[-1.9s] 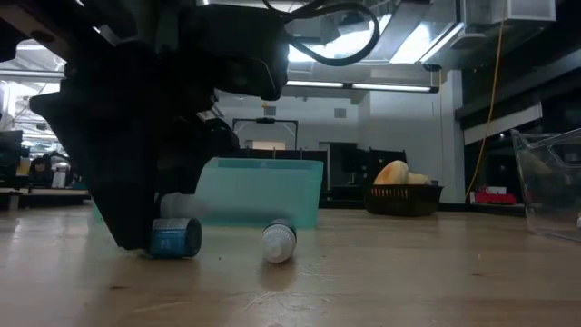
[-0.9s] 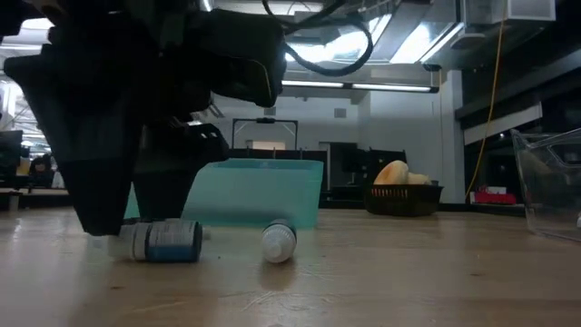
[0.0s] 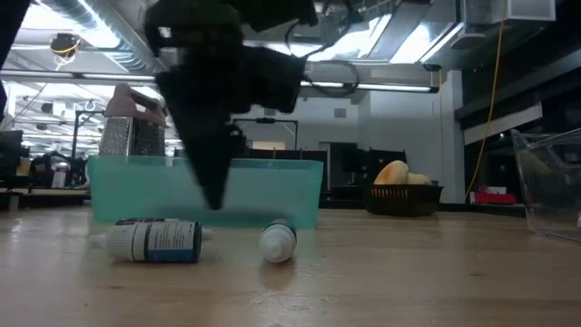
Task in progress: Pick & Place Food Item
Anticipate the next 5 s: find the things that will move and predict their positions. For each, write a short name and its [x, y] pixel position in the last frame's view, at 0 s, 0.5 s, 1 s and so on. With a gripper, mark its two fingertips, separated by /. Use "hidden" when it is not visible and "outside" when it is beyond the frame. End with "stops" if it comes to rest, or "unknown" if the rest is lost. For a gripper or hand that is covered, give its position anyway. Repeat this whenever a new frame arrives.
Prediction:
blue-labeled dropper bottle: [149, 242] [149, 242] [149, 242] [148, 242] [146, 242] [146, 241] [151, 238] [146, 236] [136, 235] [47, 262] hidden
black-labeled dropper bottle: [163, 233] [163, 233] [163, 233] [161, 233] [159, 233] [160, 229] [165, 222] [166, 218] [164, 217] [174, 235] [180, 235]
robot's left gripper: [211, 207]/[204, 188] [176, 207]/[164, 179] [165, 237]/[157, 215] [167, 248]/[161, 232] [147, 250]/[140, 236] [121, 254]/[116, 236] [127, 254]/[127, 242] [126, 244]/[126, 238] [105, 228]/[106, 216] [118, 235]/[125, 202] [19, 167]/outside

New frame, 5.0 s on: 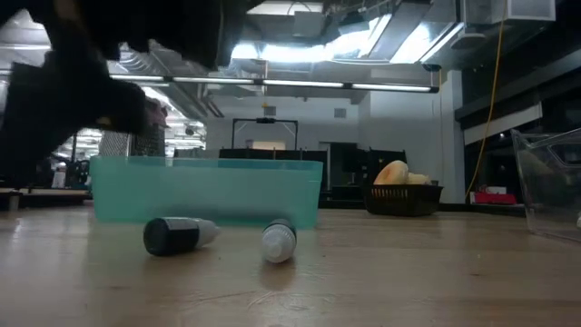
black-labeled dropper bottle: [180, 235] [180, 235] [179, 235] [206, 206] [301, 126] [385, 67] hidden hidden hidden hidden hidden
robot's left gripper: [19, 167]/outside [155, 217]/[195, 199] [150, 250]/[191, 237] [167, 260]/[174, 258] [293, 132]/[300, 126] [404, 67]/[406, 61] [532, 17]/[533, 9] [575, 23]/[574, 6] [569, 65]/[572, 14] [531, 29]/outside outside

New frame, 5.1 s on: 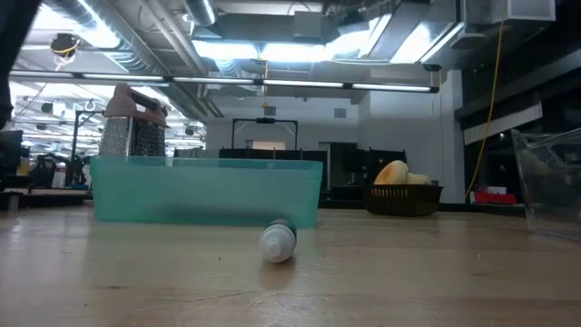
dark dropper bottle with white cap: [279, 241] [279, 241] [279, 241] [279, 241] [279, 241] [279, 241] [279, 241] [279, 241] [265, 200] [281, 78] hidden
robot's left gripper: outside outside outside outside outside outside [146, 14]/outside [145, 26]/outside [145, 27]/outside [146, 23]/outside [147, 23]/outside
robot's right gripper: outside outside outside outside/[343, 17] [259, 47]/[319, 66] [278, 127]/[350, 134] [252, 203]/[330, 213] [244, 263]/[318, 273] [251, 263]/[274, 267] [223, 123]/[233, 129] [308, 10]/[316, 15]

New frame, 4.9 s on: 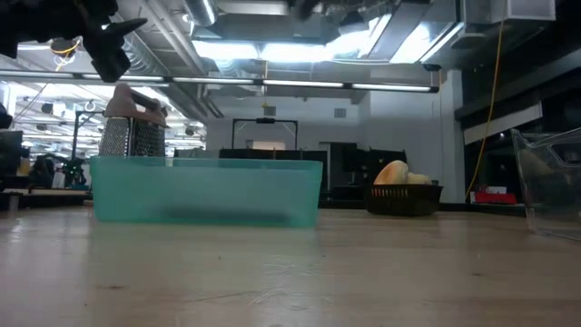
robot's left gripper: [146, 24]/outside [150, 25]/outside [155, 31]/[146, 2] [157, 33]/[149, 4] [152, 27]/outside [121, 51]/[98, 23] [188, 37]/[168, 0] [200, 50]/outside [245, 30]/outside [220, 33]/outside [214, 30]/outside
robot's right gripper: [288, 18]/[296, 24] [345, 10]/[353, 14] [480, 42]/[492, 43] outside outside [472, 36]/[516, 48] outside outside outside outside outside

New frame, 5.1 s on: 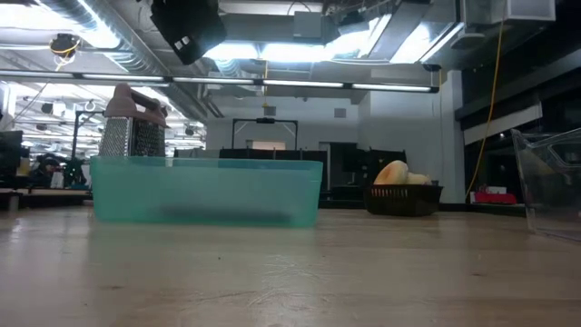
robot's left gripper: [215, 31]/outside [135, 84]/[96, 44] outside outside outside outside [319, 158]/[315, 142] outside outside outside outside

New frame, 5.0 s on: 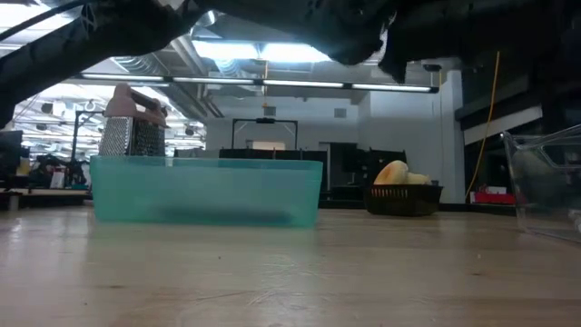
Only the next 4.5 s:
robot's left gripper: outside outside outside outside outside outside outside outside outside [85, 13]/outside
robot's right gripper: outside outside outside outside outside outside outside outside outside/[467, 31] [494, 51]/[468, 78]

